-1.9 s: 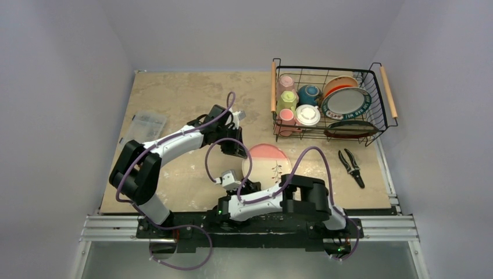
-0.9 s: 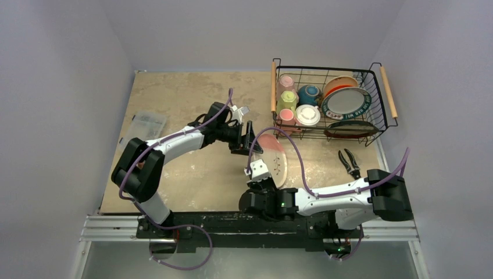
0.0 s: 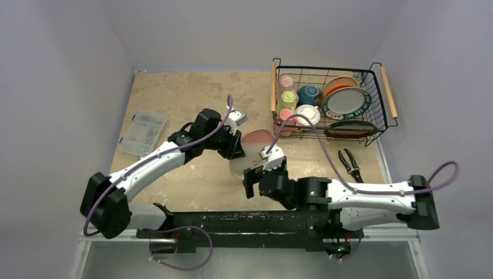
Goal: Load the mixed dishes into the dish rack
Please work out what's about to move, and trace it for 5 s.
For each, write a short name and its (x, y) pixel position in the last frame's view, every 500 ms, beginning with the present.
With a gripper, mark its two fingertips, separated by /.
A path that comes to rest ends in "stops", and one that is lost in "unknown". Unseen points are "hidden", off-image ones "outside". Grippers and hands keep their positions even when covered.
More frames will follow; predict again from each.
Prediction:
pink and cream plate: (253, 154) (239, 157) (238, 162) (238, 166) (235, 170) (260, 141) (288, 108) hidden hidden hidden (348, 110)
left gripper: (241, 158)/(245, 154) (235, 154)/(238, 150) (234, 158)/(237, 154) (234, 162)/(237, 159) (233, 165)/(236, 162) (236, 162)/(234, 151) (241, 159)/(232, 139) (243, 160)/(228, 134) (230, 168)/(216, 141) (229, 175)/(215, 146) (231, 175)/(216, 147)
right gripper: (246, 170)/(264, 164) (258, 146)/(273, 131) (252, 154)/(263, 143) (246, 162)/(252, 155) (241, 168)/(247, 163) (266, 143)/(270, 137) (293, 115)/(296, 108) (319, 100)/(321, 92) (325, 107)/(327, 100) (328, 111)/(330, 105) (325, 116)/(326, 109)

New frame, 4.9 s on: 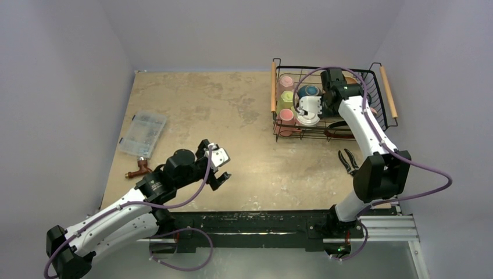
left gripper: (231, 175)/(216, 146) (230, 176)/(215, 147) (230, 176)/(215, 147) (231, 175)/(215, 147) (231, 175)/(216, 147) (231, 176)/(216, 148) (231, 176)/(217, 148) (232, 176)/(217, 147) (233, 176)/(218, 148) (232, 174)/(217, 146) (230, 158)/(209, 135)
right gripper: (325, 116)/(327, 109) (323, 116)/(324, 109) (322, 116)/(324, 110) (321, 117)/(323, 111) (323, 116)/(325, 110) (325, 116)/(327, 110) (324, 115)/(328, 110) (322, 108)/(329, 106) (324, 93)/(335, 102) (324, 92)/(339, 107) (329, 102)/(347, 104)

